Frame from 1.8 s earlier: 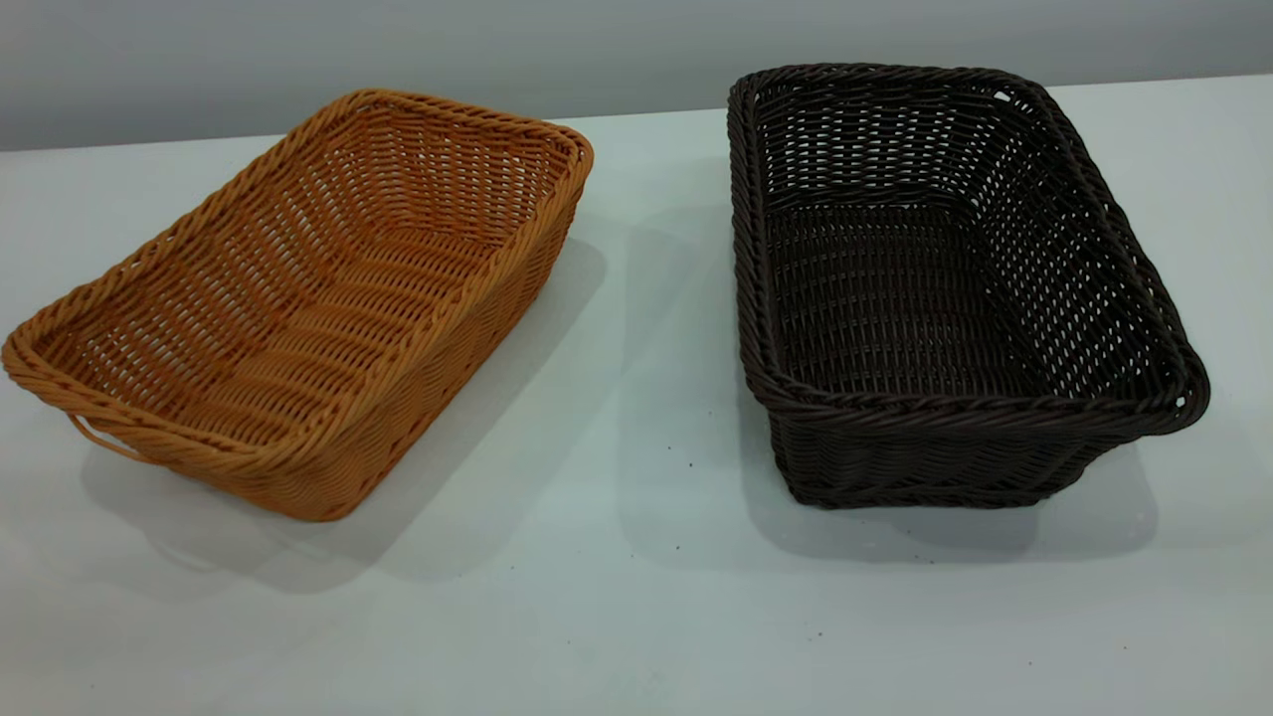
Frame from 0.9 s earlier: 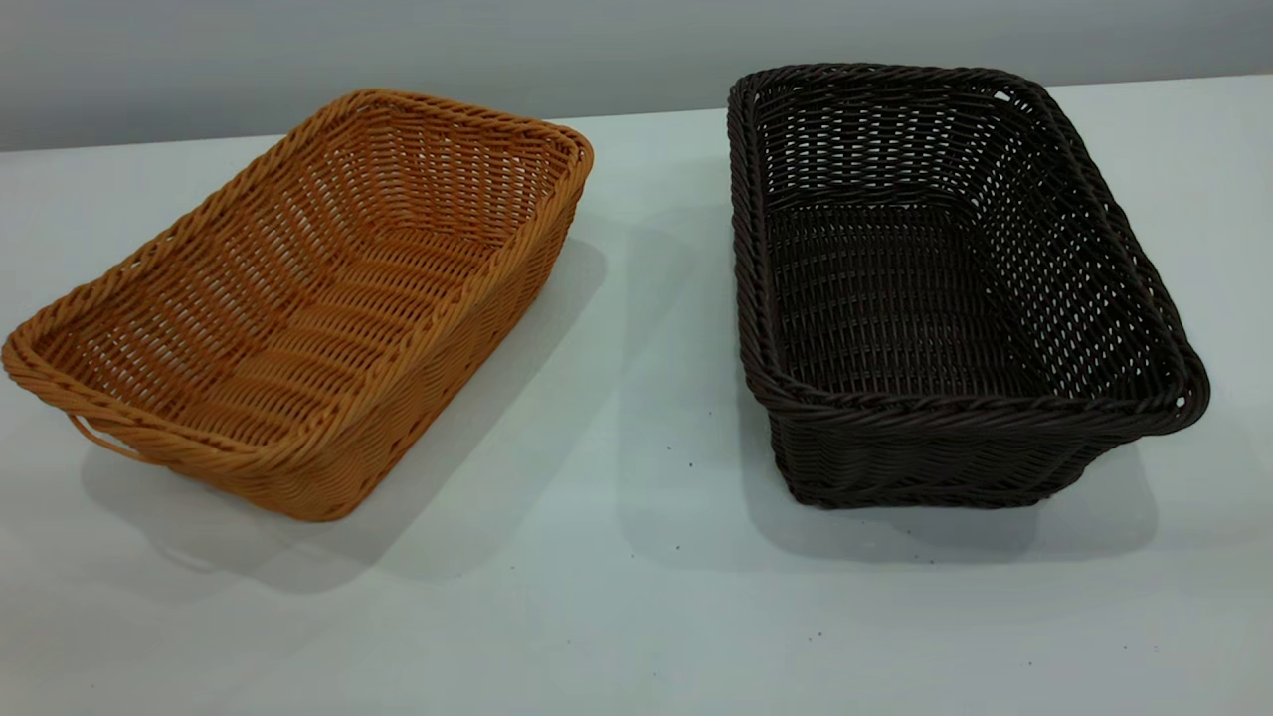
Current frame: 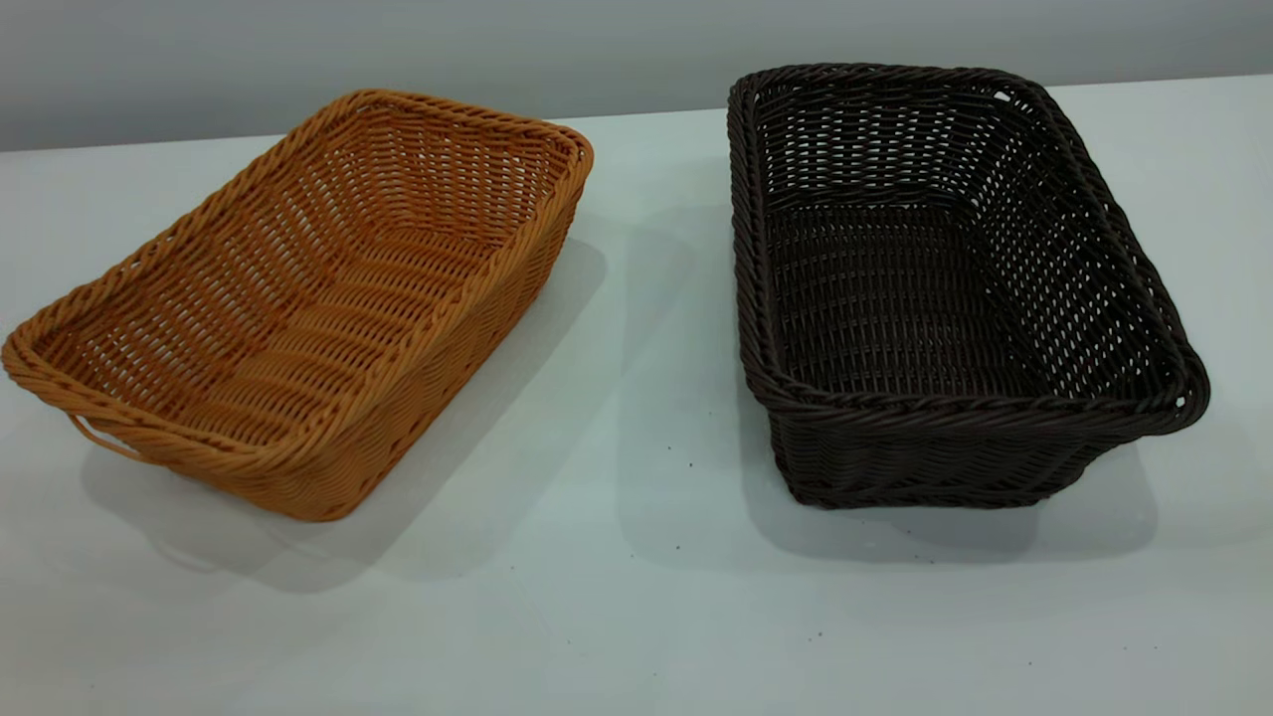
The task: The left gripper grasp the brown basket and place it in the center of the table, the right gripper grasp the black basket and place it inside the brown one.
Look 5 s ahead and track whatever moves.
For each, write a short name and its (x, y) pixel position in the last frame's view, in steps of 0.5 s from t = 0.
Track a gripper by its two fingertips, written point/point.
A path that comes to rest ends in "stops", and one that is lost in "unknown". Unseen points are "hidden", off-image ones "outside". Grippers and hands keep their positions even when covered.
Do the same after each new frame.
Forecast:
robot's right gripper: outside outside outside outside outside (823, 118)/(858, 237) (800, 222)/(827, 326) (778, 275)/(801, 374) (760, 332)/(790, 423) (761, 335)/(790, 419) (808, 379)/(841, 450)

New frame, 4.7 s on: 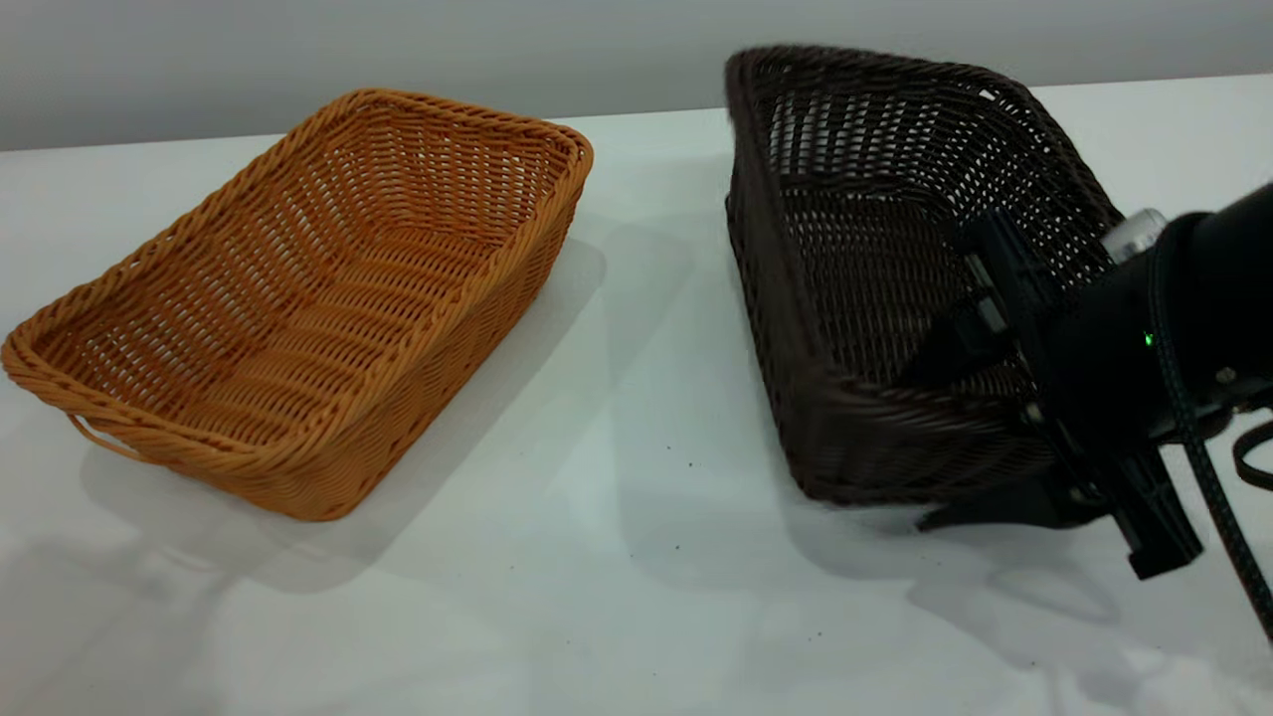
black wicker basket: (943, 280) (933, 278) (923, 276) (942, 173) (881, 30) (873, 15) (865, 0) stops
robot's left gripper: outside outside outside outside outside (125, 73)/(192, 61) (338, 97)/(407, 98) (408, 183)/(474, 193) (425, 191)/(490, 201) (450, 199)/(514, 210) (482, 258)/(540, 273)
robot's right gripper: (788, 363)/(821, 443) (814, 387)/(839, 443) (814, 377)/(839, 432) (847, 232)/(872, 288) (828, 57)/(862, 110) outside outside stops

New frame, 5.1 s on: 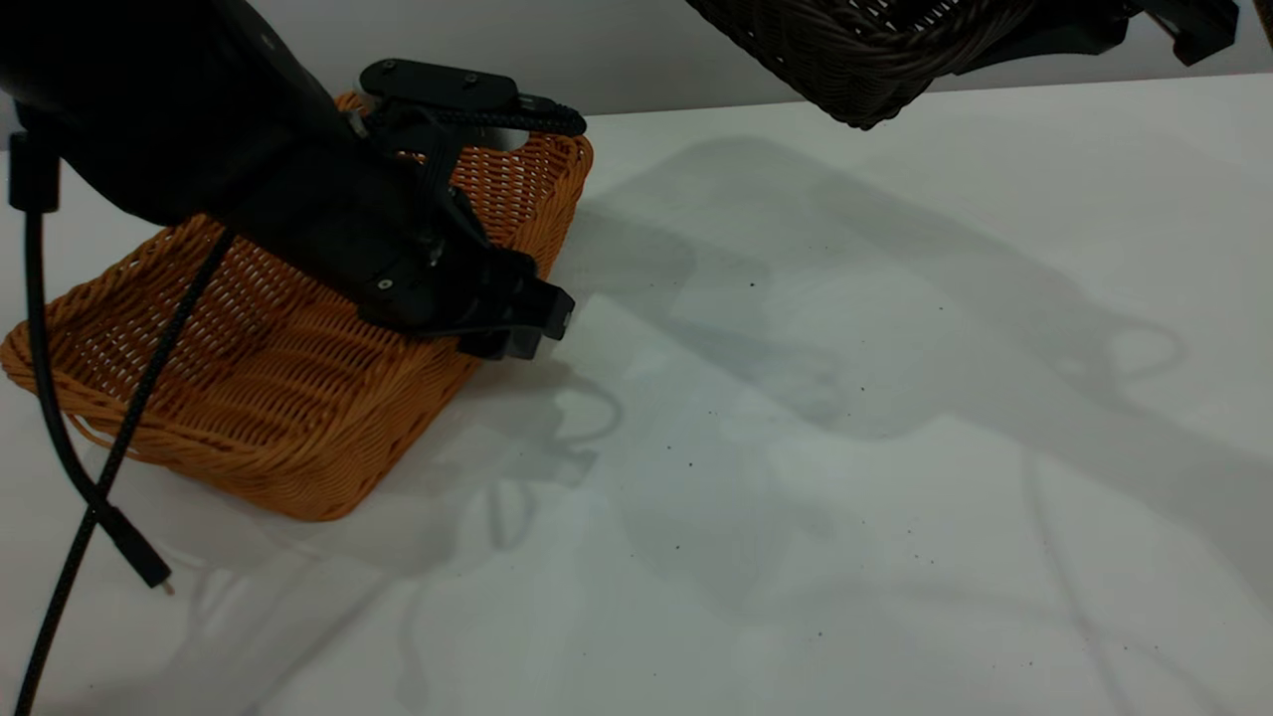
brown wicker basket: (312, 302) (423, 335) (553, 374) (618, 390) (624, 411) (613, 426) stops
black wicker basket: (863, 0) (900, 0) (942, 0) (939, 0) (938, 0) (925, 0) (849, 0) (673, 35) (550, 128) (563, 189) (581, 244)
robot's left gripper: (484, 265)/(536, 279) (530, 319)/(542, 327) (659, 492)/(664, 508) (667, 522)/(669, 540) (671, 548)/(674, 572) (688, 422)/(718, 523) outside/(853, 133) outside stops
robot's right gripper: outside outside outside outside outside outside outside outside (709, 107)/(760, 127) (729, 189)/(781, 203) (733, 210)/(787, 219)

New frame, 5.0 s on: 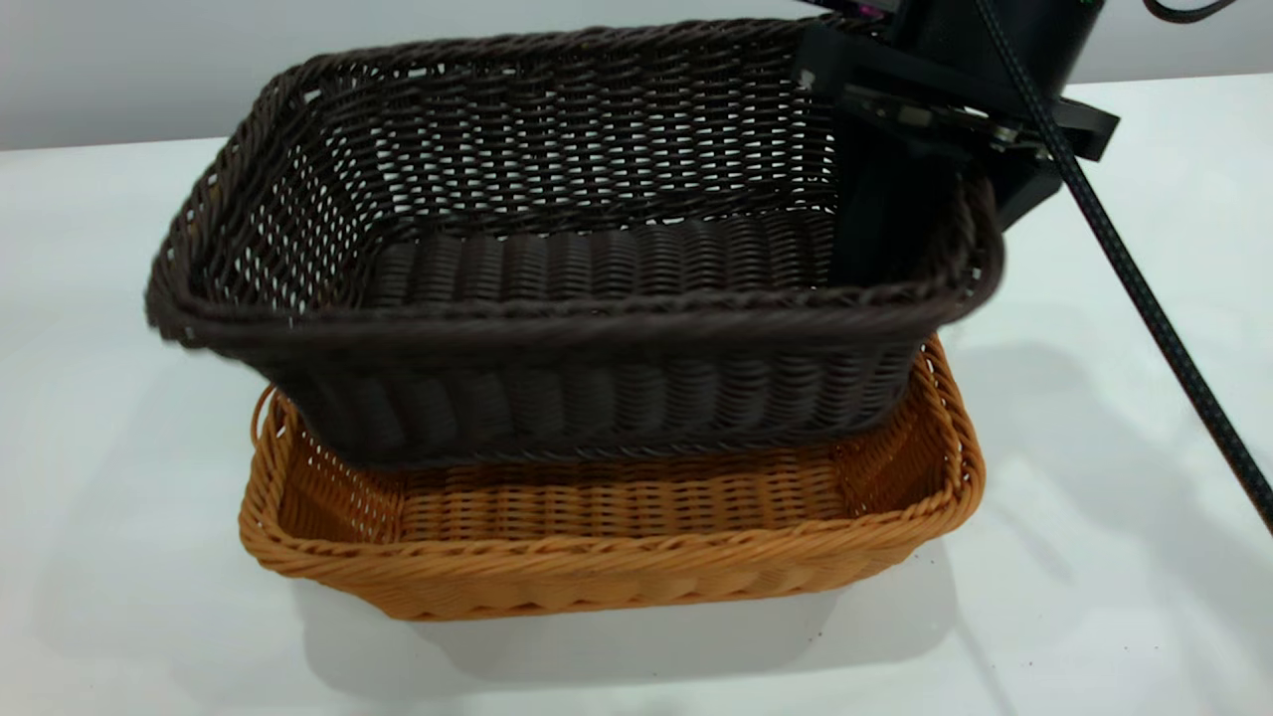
brown wicker basket: (613, 426) (607, 405) (606, 396) (607, 400) (600, 399) (590, 393) (569, 385) (535, 394) stops
black wicker basket: (583, 249) (598, 276) (604, 289) (600, 294) (590, 308) (580, 326) (557, 316) (525, 328) stops
robot's right gripper: (737, 213)/(791, 222) (754, 270)/(808, 277) (747, 264)/(800, 271) (754, 275)/(805, 279) (696, 263)/(785, 269) (726, 210)/(817, 210) (680, 89)/(773, 98) outside outside outside outside

